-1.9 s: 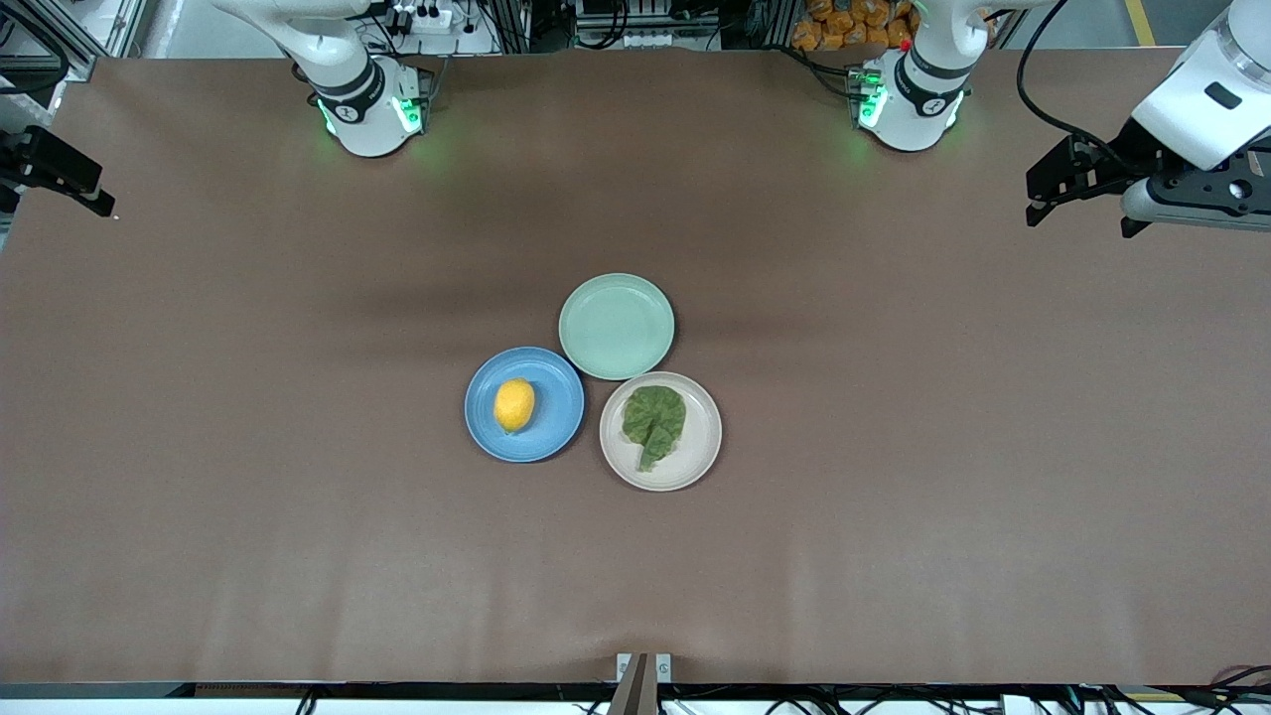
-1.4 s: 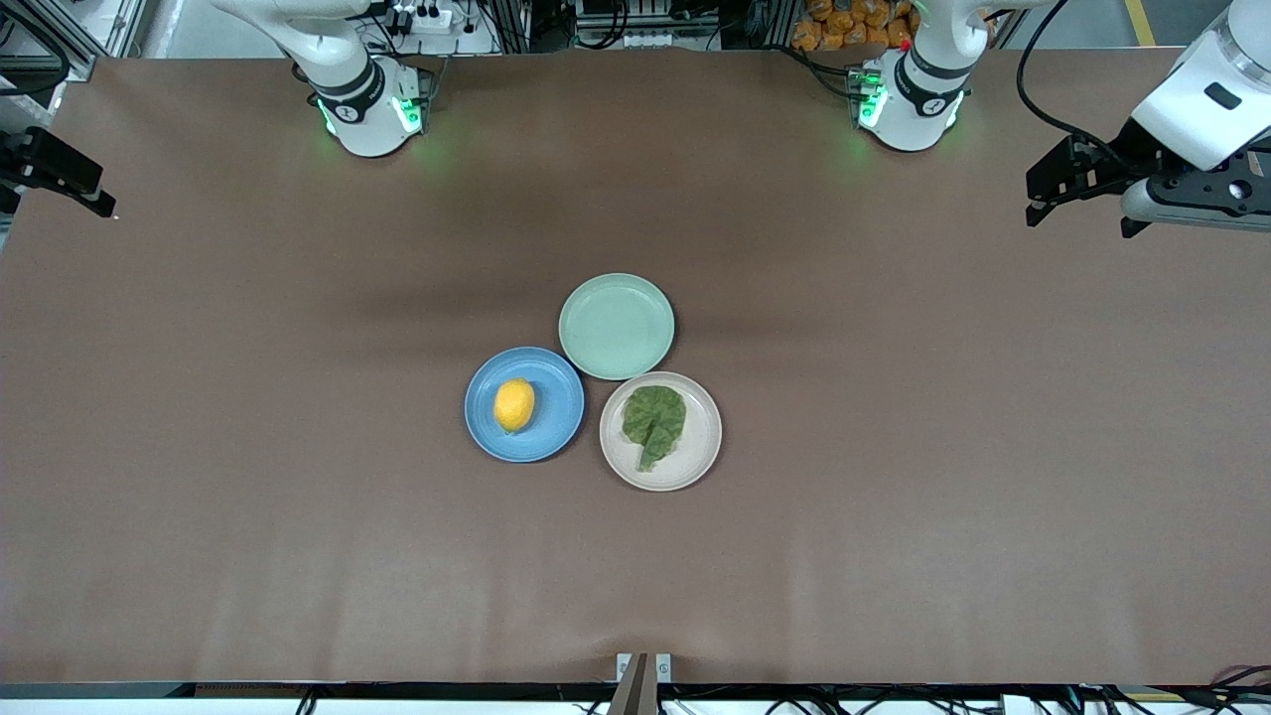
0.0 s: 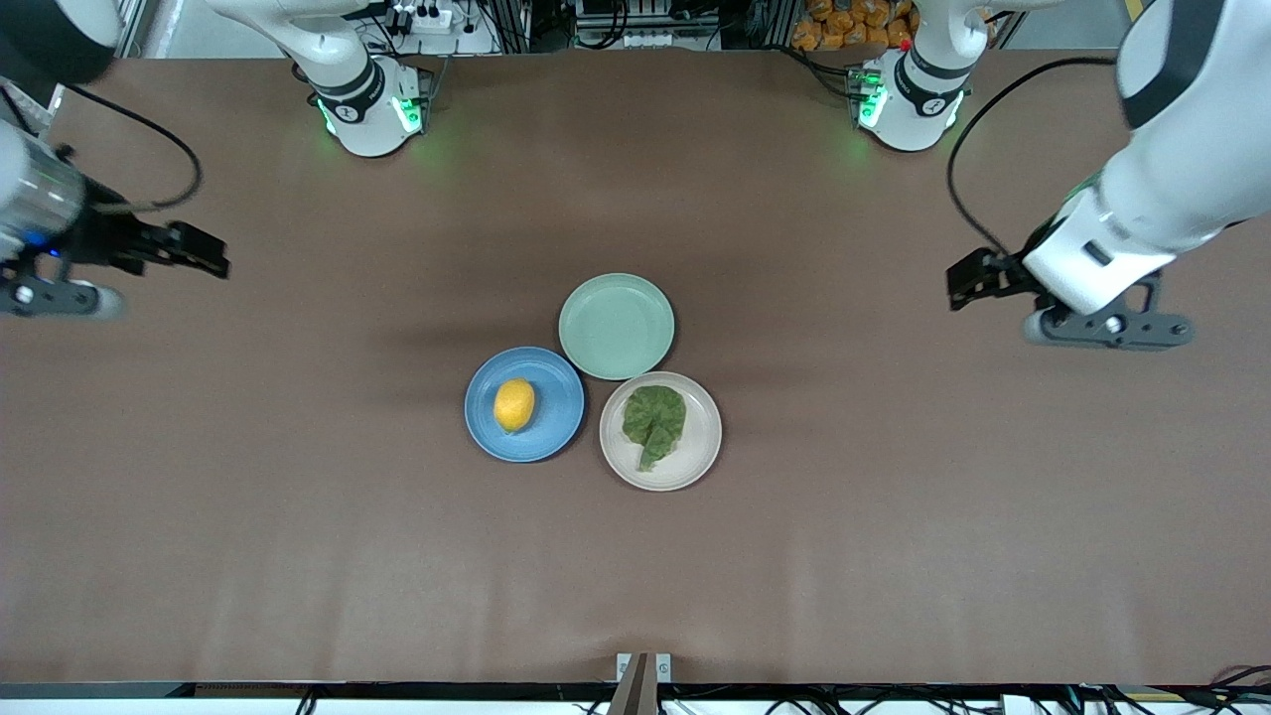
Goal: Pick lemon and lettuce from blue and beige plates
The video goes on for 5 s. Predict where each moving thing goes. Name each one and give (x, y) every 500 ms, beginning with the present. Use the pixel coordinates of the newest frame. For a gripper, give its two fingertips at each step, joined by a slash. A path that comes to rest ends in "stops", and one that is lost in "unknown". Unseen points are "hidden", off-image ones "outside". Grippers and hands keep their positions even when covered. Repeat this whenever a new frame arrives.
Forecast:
yellow lemon: (514, 405) (514, 405) (514, 405) (514, 405) (514, 405) (514, 405) (514, 405) (471, 403) (426, 401) (378, 398) (320, 393)
green lettuce leaf: (653, 423) (653, 423) (653, 423) (653, 423) (653, 423) (653, 423) (653, 423) (653, 425) (652, 427) (659, 430) (698, 438)
robot's left gripper: (955, 304)/(1033, 309) (874, 355)/(945, 354) (782, 396)/(847, 394) (713, 424)/(773, 417) (658, 441)/(713, 433) (635, 435)/(689, 432) (635, 433)/(688, 431) (632, 430)/(683, 428) (647, 436)/(666, 434) (653, 441)/(655, 441) (684, 442)/(686, 442)
robot's right gripper: (147, 268)/(224, 270) (272, 318)/(339, 328) (384, 361)/(442, 379) (442, 391)/(495, 410) (485, 398)/(535, 414) (487, 396)/(536, 411) (493, 400)/(539, 413) (500, 405)/(532, 414) (454, 400)/(489, 409) (356, 401)/(394, 404) (277, 395)/(315, 393)

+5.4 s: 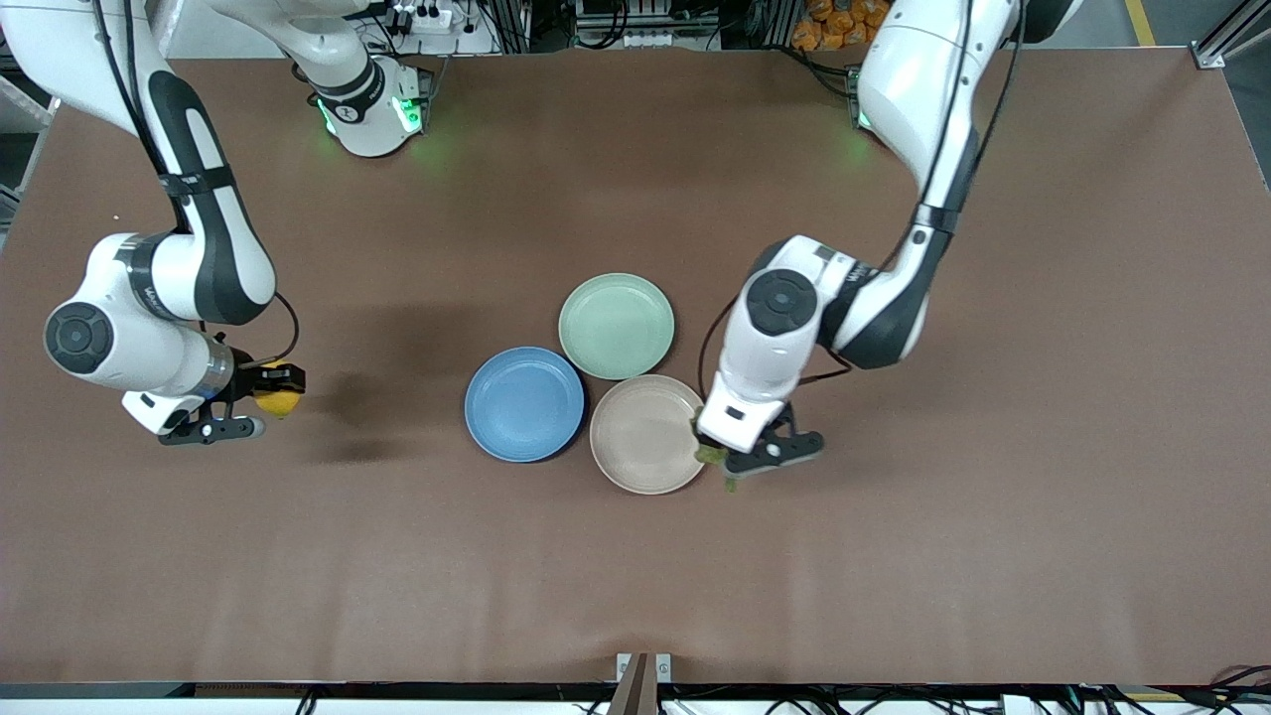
yellow lemon: (276, 389) (288, 391) (300, 393) stops
green lettuce leaf: (727, 443) (813, 454) (896, 465) stops
robot's left gripper: (731, 449)/(733, 449) (843, 468)/(845, 467) (904, 471)/(906, 471) (926, 467)/(936, 465) (896, 457)/(947, 450) (951, 403)/(1007, 390) (968, 349)/(1025, 335) (997, 335)/(1063, 327) (1023, 321)/(1097, 315) (1048, 263)/(1130, 264) (1063, 246)/(1150, 250)
robot's right gripper: (263, 392)/(300, 387) (269, 391)/(305, 386) (285, 396)/(319, 391) (275, 402)/(326, 395) (256, 413)/(310, 407) (232, 381)/(289, 382) (195, 335)/(257, 335) (119, 301)/(189, 300) (67, 252)/(147, 252) (37, 218)/(120, 219) (28, 211)/(112, 211)

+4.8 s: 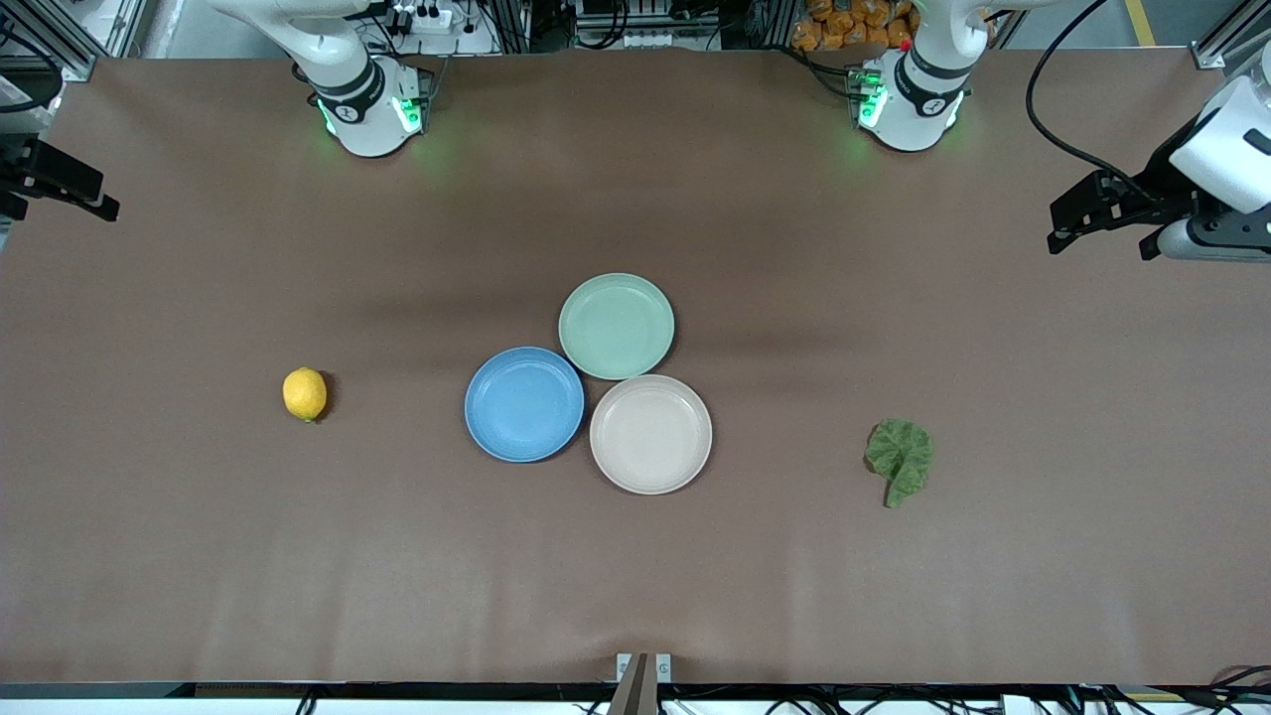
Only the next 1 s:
robot's left gripper: (1054, 248)/(1138, 252) (1077, 242)/(1167, 246) (1082, 239)/(1172, 243)

